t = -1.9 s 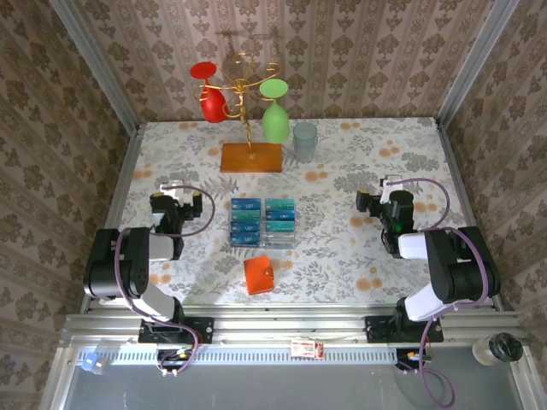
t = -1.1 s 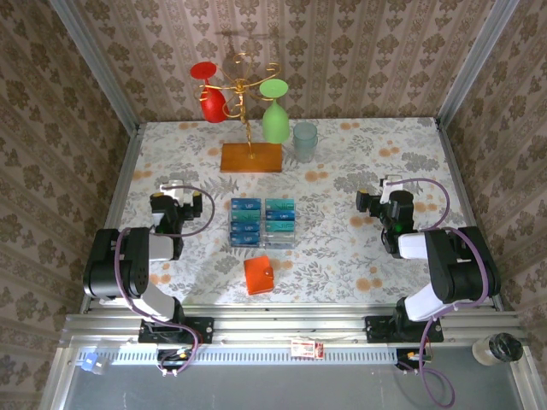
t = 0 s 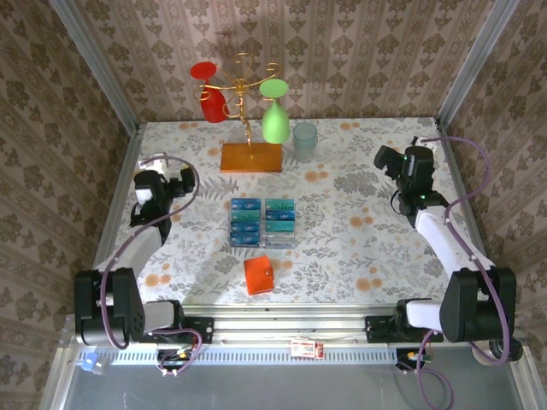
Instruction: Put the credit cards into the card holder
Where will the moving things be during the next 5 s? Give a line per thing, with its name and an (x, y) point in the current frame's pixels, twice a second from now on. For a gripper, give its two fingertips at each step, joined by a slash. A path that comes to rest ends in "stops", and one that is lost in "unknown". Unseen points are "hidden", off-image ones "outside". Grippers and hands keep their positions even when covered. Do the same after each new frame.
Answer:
clear card stand with blue and teal cards: (262, 223) (262, 223) (262, 223) (266, 223) (275, 221) (297, 213) (316, 202) (327, 195) stops
robot's left gripper: (154, 173)/(185, 168) (177, 209)/(204, 196) (183, 237)/(211, 226) (186, 233)/(215, 224) (202, 224)/(231, 217) (227, 211)/(256, 208) (247, 198)/(275, 196) (257, 194)/(285, 192) (259, 196)/(287, 194) (238, 193)/(267, 188) (212, 218)/(240, 212)
robot's right gripper: (387, 151)/(415, 164) (309, 228)/(331, 226) (296, 265)/(319, 257) (291, 257)/(315, 249) (299, 245)/(324, 241) (320, 231)/(344, 231) (334, 219)/(358, 222) (343, 214)/(366, 218) (342, 212)/(367, 216) (338, 213)/(364, 219) (292, 259)/(306, 260)

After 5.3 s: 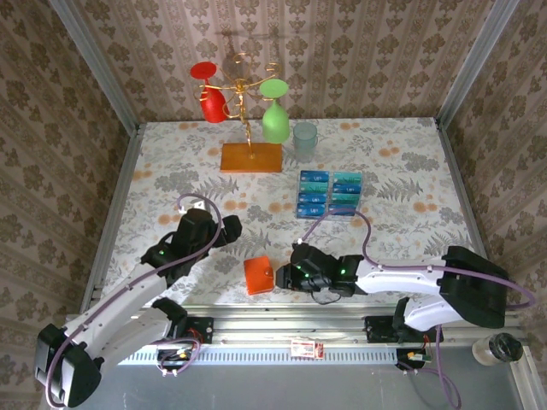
orange card holder wallet: (259, 275) (259, 275) (259, 275) (256, 274) (270, 245) (280, 217) (276, 216) (273, 213) (272, 216) (272, 218) (271, 220)
robot's left gripper: (206, 229)/(234, 221) (208, 231)/(236, 223) (210, 231)/(238, 224) (212, 232)/(240, 224) (218, 230)/(244, 220) (246, 215)/(265, 203) (267, 205)/(279, 192) (270, 199)/(276, 191) (269, 196)/(272, 192) (268, 202)/(269, 202) (266, 204)/(267, 203)
robot's right gripper: (278, 278)/(289, 280) (271, 283)/(280, 285) (267, 284)/(274, 286) (270, 284)/(270, 284) (284, 256)/(284, 256) (289, 226)/(289, 226) (284, 223)/(284, 223) (286, 224)/(286, 224) (288, 225)/(288, 225) (298, 220)/(306, 225) (281, 217)/(298, 217)

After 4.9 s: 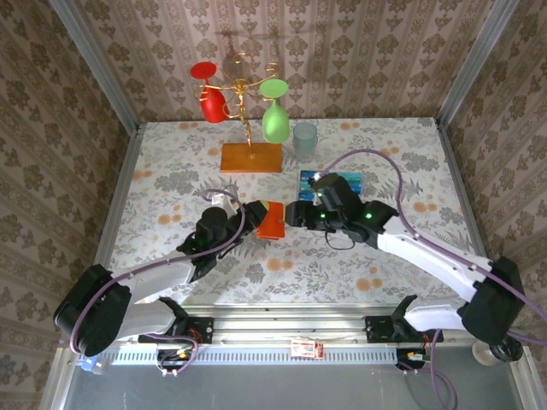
orange card holder wallet: (271, 220) (271, 222) (273, 225) (272, 217) (272, 211) (271, 204) (272, 199) (273, 193) (273, 185) (276, 180) (279, 179)
robot's left gripper: (266, 204)/(267, 203) (266, 205)/(268, 204) (268, 207)/(270, 206) (265, 201)/(266, 200) (262, 191)/(263, 190) (262, 189)/(262, 188) (263, 186)/(263, 184) (264, 179)/(264, 178) (264, 171)/(264, 169) (265, 167)/(265, 166) (268, 168)/(268, 166)
robot's right gripper: (288, 214)/(304, 216) (277, 219)/(290, 218) (307, 236)/(311, 236) (306, 226)/(323, 229) (285, 207)/(300, 214) (290, 199)/(298, 205) (288, 198)/(294, 202) (288, 196)/(293, 201) (285, 188)/(287, 194) (287, 184)/(288, 190) (290, 182)/(289, 186)

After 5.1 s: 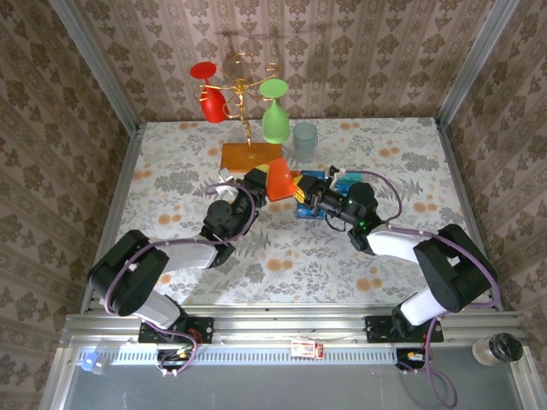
orange card holder wallet: (279, 179) (282, 184) (284, 214) (287, 226) (289, 230) (291, 232) (291, 239) (291, 244) (290, 248) (295, 250) (298, 249)
robot's left gripper: (268, 168)/(268, 166) (271, 173)/(270, 170) (272, 202)/(275, 193) (259, 215)/(265, 205) (266, 192)/(286, 186) (252, 219)/(277, 220) (251, 232)/(270, 235) (255, 234)/(269, 237) (258, 236)/(269, 239) (267, 225)/(278, 229) (270, 220)/(284, 228)
robot's right gripper: (290, 182)/(289, 184) (292, 185)/(292, 185) (296, 212)/(296, 212) (298, 223)/(298, 223) (298, 226)/(298, 226) (298, 228)/(298, 228) (302, 233)/(302, 233) (309, 240)/(309, 240) (312, 243)/(312, 243) (311, 249)/(311, 249) (313, 248)/(313, 248)

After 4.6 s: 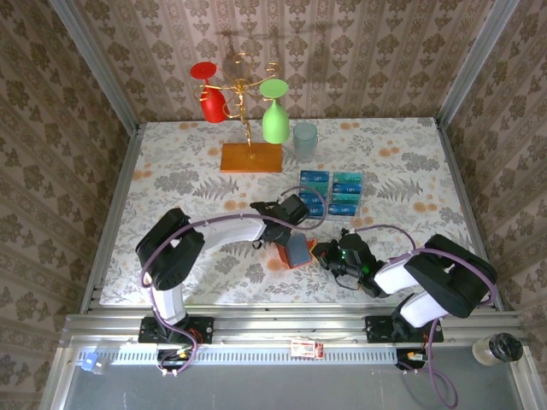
robot's left gripper: (268, 226)/(278, 231) (272, 218)/(287, 226) (274, 228)/(291, 237) (264, 234)/(276, 241) (268, 237)/(276, 242) (273, 240)/(282, 243) (276, 239)/(289, 242) (280, 241)/(292, 245) stops
robot's right gripper: (311, 250)/(311, 250) (315, 247)/(315, 247) (317, 249)/(317, 249) (317, 249)/(317, 249) (317, 250)/(317, 250) (317, 251)/(317, 251) (315, 251)/(315, 251) (315, 250)/(316, 251) (337, 230)/(342, 237) (329, 247)/(329, 247) (306, 248)/(306, 248)

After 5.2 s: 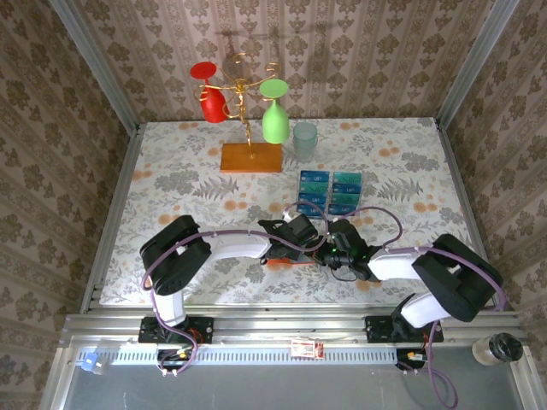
robot's left gripper: (281, 241)/(292, 245) (282, 241)/(295, 243) (282, 249)/(296, 249) (294, 251)/(308, 250) (288, 256)/(300, 255) (279, 246)/(291, 245) stops
robot's right gripper: (304, 250)/(304, 250) (309, 250)/(309, 250) (310, 250)/(310, 250) (311, 250)/(311, 250) (311, 252)/(311, 252) (310, 257)/(310, 257) (316, 241)/(316, 241) (307, 243)/(307, 243) (304, 245)/(304, 245) (314, 247)/(314, 247) (316, 248)/(316, 248)

